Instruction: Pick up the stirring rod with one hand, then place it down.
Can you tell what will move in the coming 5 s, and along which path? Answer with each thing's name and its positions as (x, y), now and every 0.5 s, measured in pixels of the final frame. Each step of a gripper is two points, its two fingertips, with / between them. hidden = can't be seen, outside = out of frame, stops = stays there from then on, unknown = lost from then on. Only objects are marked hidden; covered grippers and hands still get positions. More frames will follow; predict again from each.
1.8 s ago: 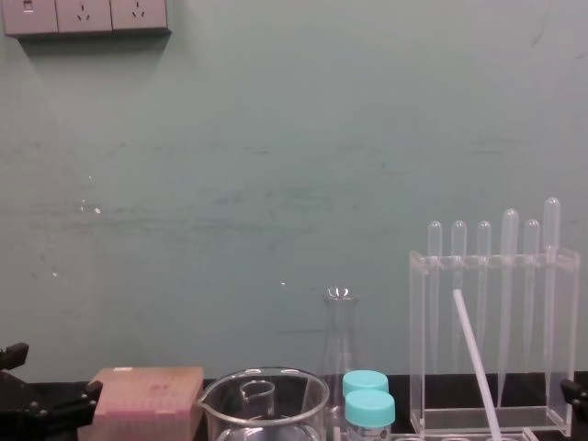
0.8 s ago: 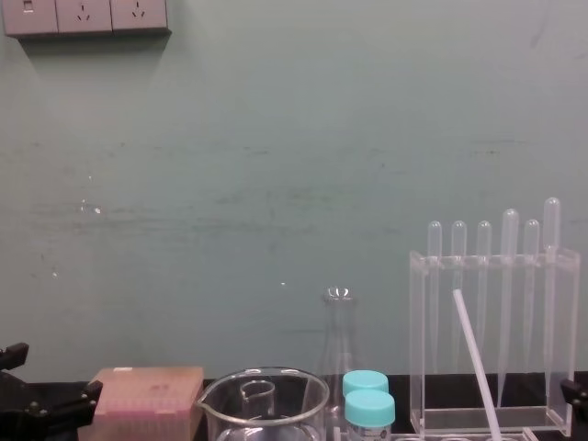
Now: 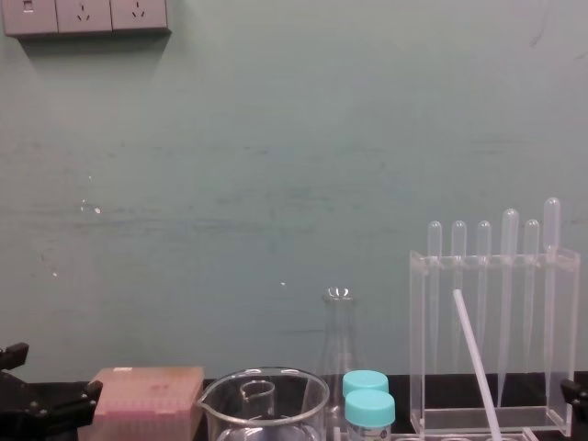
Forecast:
white stirring rod: (489, 411) (489, 411) (489, 411) (489, 411) (489, 411) (489, 411) (489, 411) (489, 411) (489, 410) (490, 409) (474, 361)
right black gripper: (565, 388)/(586, 379) (569, 376)/(586, 367) (524, 350)/(555, 339) (479, 325)/(523, 310) (447, 315)/(496, 300) (435, 327)/(478, 320) (430, 331)/(471, 328) (437, 330)/(468, 329) (444, 330)/(464, 329) (451, 331)/(461, 329) (438, 281)/(446, 280)

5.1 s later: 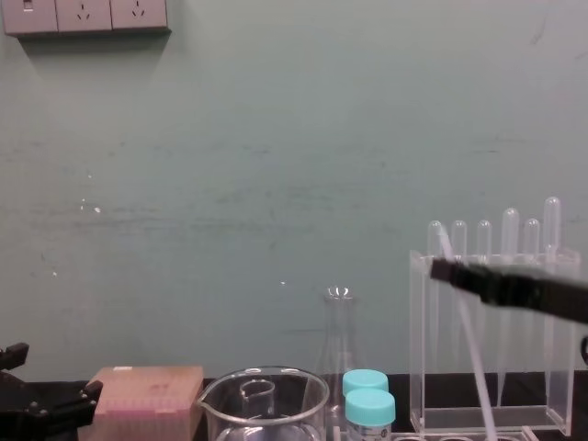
white stirring rod: (470, 349) (455, 250) (482, 272) (493, 289) stops
right black gripper: (435, 269)/(443, 267) (424, 173)/(434, 168) (446, 198)/(457, 192) (457, 215)/(467, 208) stops

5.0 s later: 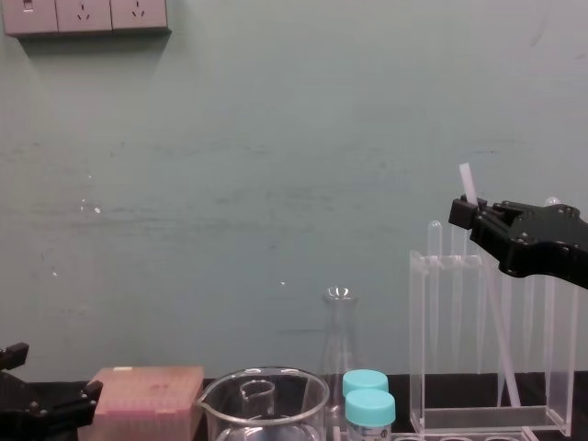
white stirring rod: (490, 286) (490, 292) (480, 319) (470, 346) (468, 378) (468, 383) (468, 403) stops
right black gripper: (454, 212)/(464, 206) (452, 217)/(462, 210) (440, 246)/(450, 240) (429, 275)/(438, 269) (423, 308)/(432, 300) (423, 313)/(432, 306) (415, 315)/(432, 301) (404, 320)/(438, 295) (402, 323)/(442, 294) (401, 325)/(444, 293) (440, 291)/(494, 265)

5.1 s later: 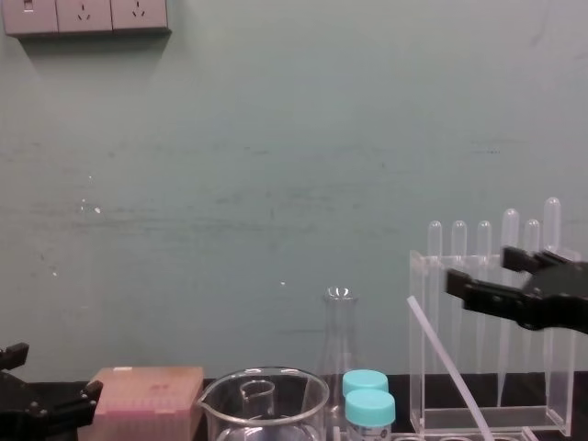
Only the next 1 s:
right black gripper: (450, 282)/(506, 258) (495, 345)/(554, 325) (494, 342)/(553, 322)

